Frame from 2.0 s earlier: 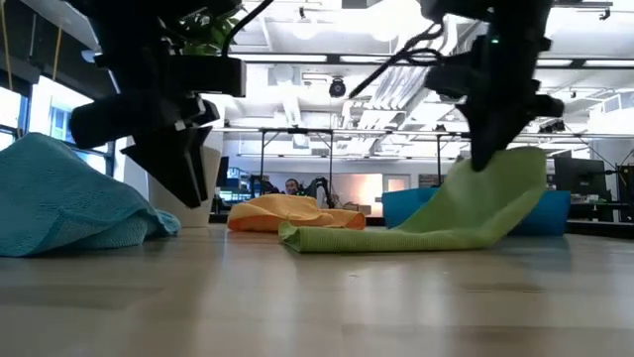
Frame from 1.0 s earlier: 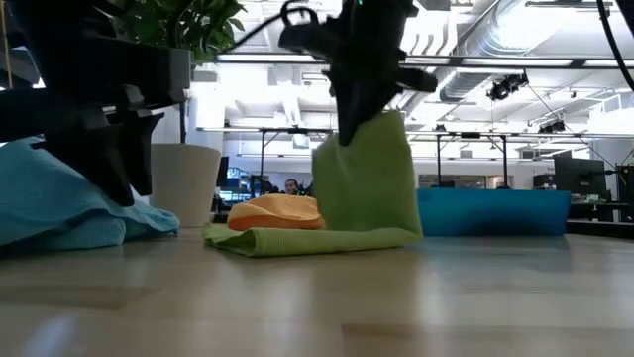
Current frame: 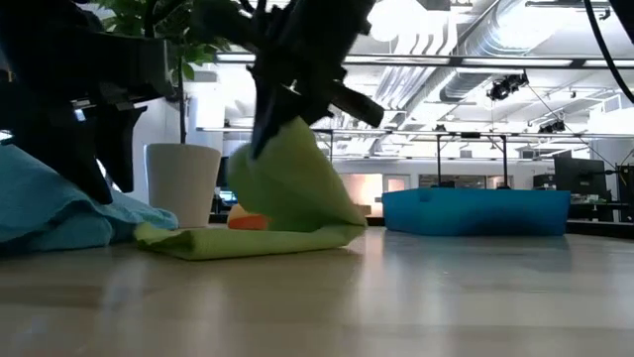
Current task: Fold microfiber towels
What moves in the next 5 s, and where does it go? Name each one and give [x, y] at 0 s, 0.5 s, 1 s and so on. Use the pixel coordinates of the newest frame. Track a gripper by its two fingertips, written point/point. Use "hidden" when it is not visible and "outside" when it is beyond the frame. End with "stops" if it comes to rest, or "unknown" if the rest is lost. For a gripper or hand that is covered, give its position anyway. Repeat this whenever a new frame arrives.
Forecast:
green microfiber towel: [269, 206] [224, 201] [216, 205] [212, 214] [209, 223] [206, 232] [201, 232] [197, 233] [192, 233] [315, 207] [395, 183]
robot's left gripper: [124, 179]/[106, 188] [90, 139]/[67, 145] [64, 97]/[40, 100] [42, 89]/[15, 91] [26, 76]/outside [23, 76]/outside [20, 77]/outside [19, 77]/outside [19, 77]/outside [20, 77]/outside [29, 80]/[9, 77]
robot's right gripper: [256, 155]/[256, 155] [202, 129]/[202, 129] [177, 144]/[177, 144] [150, 179]/[167, 188] [193, 145]/[223, 155] [254, 178]/[276, 181] [248, 205]/[268, 206] [245, 230]/[265, 229] [238, 235]/[240, 235] [349, 180]/[350, 180] [420, 146]/[420, 146]

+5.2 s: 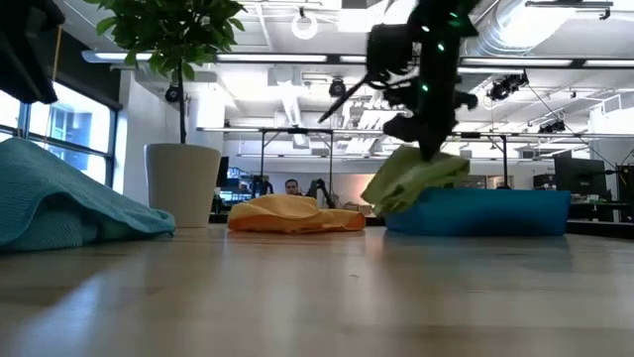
green microfiber towel: [413, 179] [440, 194] hidden hidden hidden hidden hidden hidden hidden hidden hidden
robot's left gripper: [52, 86]/[37, 85] [97, 102]/[90, 103] [110, 106]/[105, 108] [113, 105]/[107, 107] [120, 102]/[115, 104] [132, 95]/[127, 99] [138, 91]/[134, 95] [138, 91]/[134, 95] [134, 94]/[129, 98] [135, 94]/[130, 97] [164, 88]/[157, 89]
robot's right gripper: [428, 160]/[428, 160] [460, 186]/[460, 186] [475, 190]/[475, 190] [472, 191]/[478, 184] [490, 169]/[500, 169] outside outside outside [622, 278]/outside [346, 205]/[365, 212] [407, 184]/[407, 187]

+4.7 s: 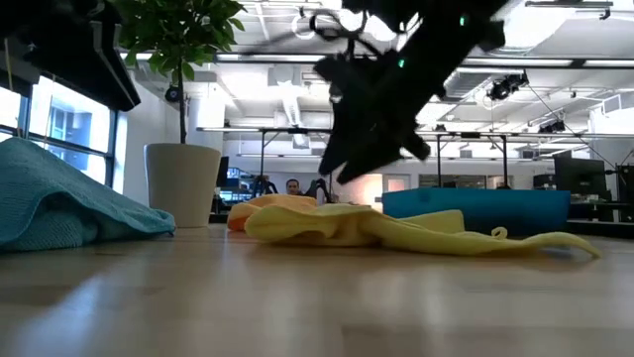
yellow microfiber towel: [406, 231] [406, 231] [406, 231] [406, 231] [406, 231] [408, 232] [416, 234] [428, 236] [434, 235] stops
robot's left gripper: [137, 92]/[132, 96] [187, 80]/[180, 79] [202, 85]/[196, 84] [207, 91]/[203, 90] [207, 91]/[203, 90] [206, 92]/[202, 90] [199, 94]/[192, 91] stops
robot's right gripper: [322, 172]/[338, 180] [471, 205]/[460, 201] [485, 246]/[474, 239] [476, 239]/[469, 236] [484, 245]/[476, 242] [485, 248]/[485, 248] [508, 253]/[507, 253] [509, 252]/[504, 253] [504, 234]/[502, 235] [494, 232]/[489, 234] [477, 231]/[474, 231]

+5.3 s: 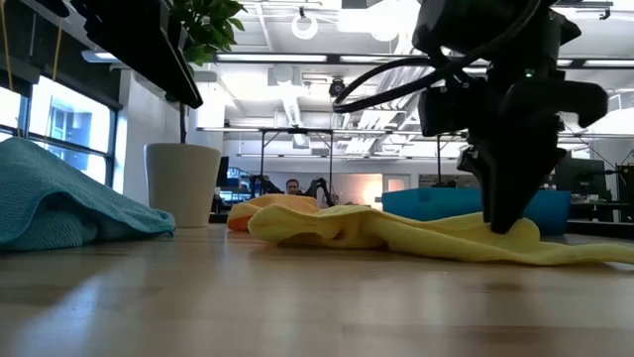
yellow microfiber towel: [434, 236] [435, 235] [435, 235] [432, 230] [414, 210] [396, 190] [367, 167] [310, 134] [316, 104] [319, 91] [317, 96]
robot's left gripper: [199, 93]/[194, 90] [207, 95]/[201, 94] [275, 158]/[262, 164] [282, 223]/[269, 226] [260, 224]/[247, 225] [259, 181]/[259, 182] [254, 35]/[253, 35] outside outside outside outside
robot's right gripper: [497, 233]/[492, 234] [492, 235]/[492, 235] [505, 235]/[505, 235] [526, 226]/[526, 226] [520, 228]/[520, 228] [484, 181]/[484, 181] [440, 81]/[440, 81] [403, 20]/[403, 20] outside outside outside

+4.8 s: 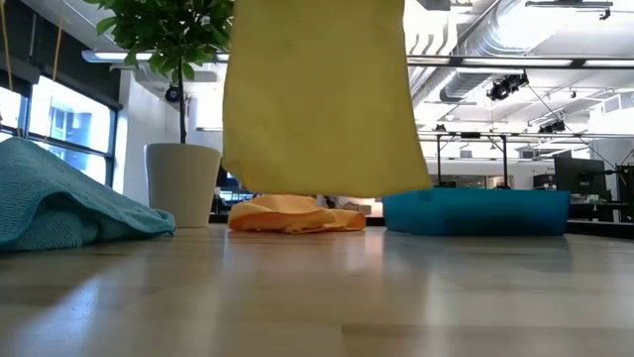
yellow microfiber towel: [321, 84] [312, 114] [303, 145] [283, 158] [275, 162] [275, 199] [277, 226] [282, 227] [276, 231] [281, 233] [283, 235]
robot's left gripper: outside outside [223, 34]/[223, 34] [27, 36]/[26, 36] outside [126, 133]/[126, 133] [166, 187]/[166, 187] [183, 177]/[183, 177] [192, 183]/[192, 183] [188, 195]/[186, 197] [191, 184]/[181, 193]
robot's right gripper: outside outside [389, 42]/[389, 42] [479, 98]/[479, 98] [612, 17]/[612, 17] [404, 124]/[404, 124] [379, 175]/[379, 175] [375, 179]/[375, 179] [381, 225]/[381, 225] [376, 218]/[376, 218] [392, 206]/[387, 200]

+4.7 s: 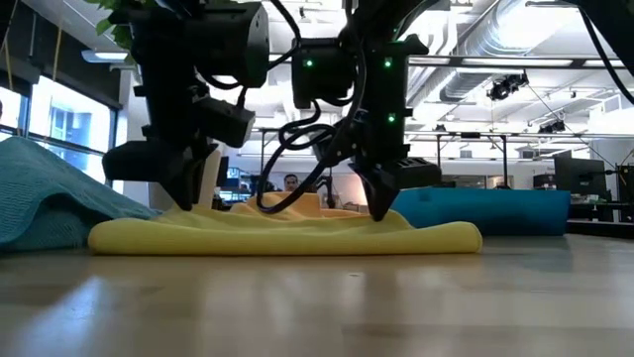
yellow microfiber towel: [283, 235] [283, 236] [283, 236] [283, 236] [359, 238] [371, 238] [371, 238] [371, 238] [364, 237] [359, 237] [399, 227]
robot's left gripper: [192, 194]/[186, 200] [183, 177]/[168, 183] [213, 125]/[201, 124] [203, 182]/[198, 183] [209, 188]/[205, 187] [225, 170]/[222, 167] [226, 168]/[223, 165] [226, 168]/[223, 165] [231, 163]/[227, 162] [276, 105]/[273, 102] [290, 86]/[286, 82]
robot's right gripper: [377, 218]/[376, 217] [415, 184]/[409, 180] [408, 172]/[412, 175] [392, 212]/[399, 218] [460, 245]/[466, 242] [523, 223]/[525, 218] [500, 198]/[509, 205] [471, 211]/[497, 227] [450, 236]/[470, 246] [454, 245]/[459, 248] [476, 225]/[476, 225]

